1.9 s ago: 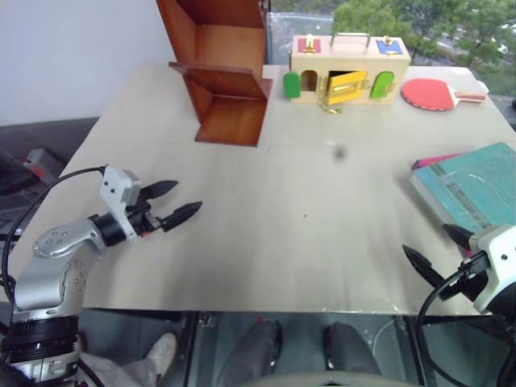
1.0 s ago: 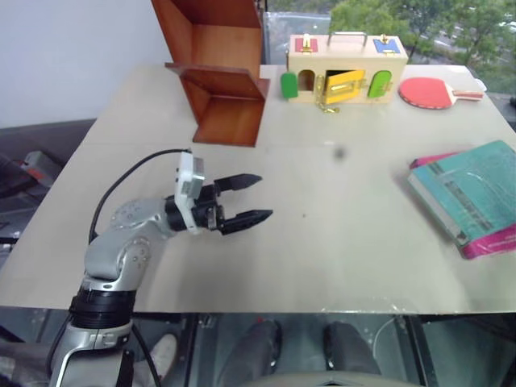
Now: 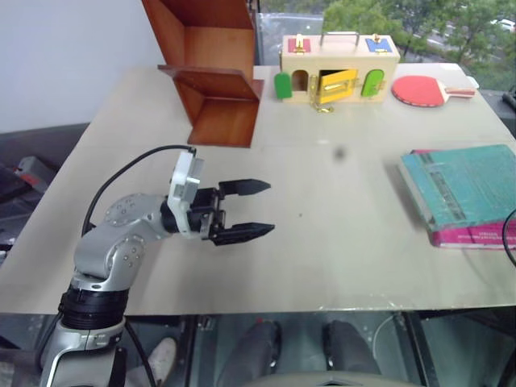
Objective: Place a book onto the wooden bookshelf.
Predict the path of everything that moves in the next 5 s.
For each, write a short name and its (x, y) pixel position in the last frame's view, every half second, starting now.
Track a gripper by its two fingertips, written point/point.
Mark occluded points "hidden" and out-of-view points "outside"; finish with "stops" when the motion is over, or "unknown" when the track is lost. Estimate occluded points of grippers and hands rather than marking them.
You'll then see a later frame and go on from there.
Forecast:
teal book: (472, 185) (450, 178) (429, 172) (410, 167) (405, 166) (394, 164) (389, 160) (364, 168) (365, 176) (368, 181) (369, 182)
pink book: (475, 197) (447, 192) (419, 188) (395, 184) (397, 184) (397, 185) (393, 181) (384, 177) (390, 183) (394, 187) (395, 188)
left gripper: (271, 186)/(275, 227) (268, 185)/(273, 225) (266, 185)/(271, 223) (264, 183)/(272, 220) (266, 182)/(275, 218) (264, 181)/(273, 217) (259, 179)/(271, 214) (251, 183)/(264, 219) (263, 187)/(278, 219) (285, 193)/(296, 206) (320, 189)/(318, 196)
right gripper: outside outside outside (425, 212)/(431, 209) (449, 198)/(454, 195) (449, 193)/(455, 189) (436, 145)/(441, 141) (407, 151)/(413, 148) (424, 150)/(439, 141) (404, 208)/(433, 183) (389, 245)/(430, 215)

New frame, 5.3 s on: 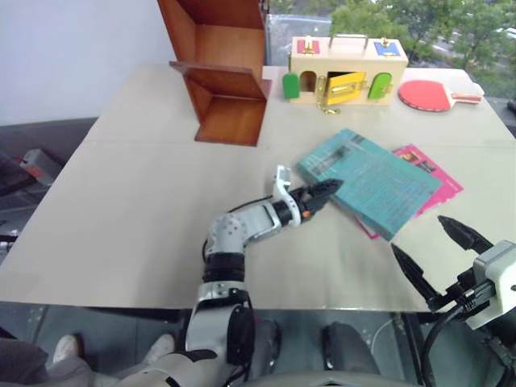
teal book: (369, 182) (371, 183) (363, 176) (335, 154) (315, 85) (294, 16) (246, 25) (213, 39) (209, 51) (217, 52) (226, 56)
pink book: (395, 188) (397, 190) (398, 191) (398, 190) (395, 188) (391, 185) (390, 184) (387, 183) (384, 181) (389, 184) (394, 186)
left gripper: (343, 181)/(332, 194) (333, 180)/(328, 190) (324, 173)/(320, 180) (293, 152)/(289, 159) (278, 79)/(276, 88) (262, 6)/(263, 17) (234, 16)/(236, 28) (225, 27)/(225, 40) (214, 44)/(219, 70) (217, 105)/(233, 137) (214, 182)/(237, 204)
right gripper: (391, 244)/(438, 216) (393, 236)/(442, 209) (385, 227)/(433, 199) (368, 211)/(412, 182) (396, 187)/(443, 160) (423, 164)/(473, 139) (410, 146)/(456, 112) (392, 136)/(434, 95) (396, 143)/(438, 103) (404, 189)/(442, 157) (431, 261)/(465, 237)

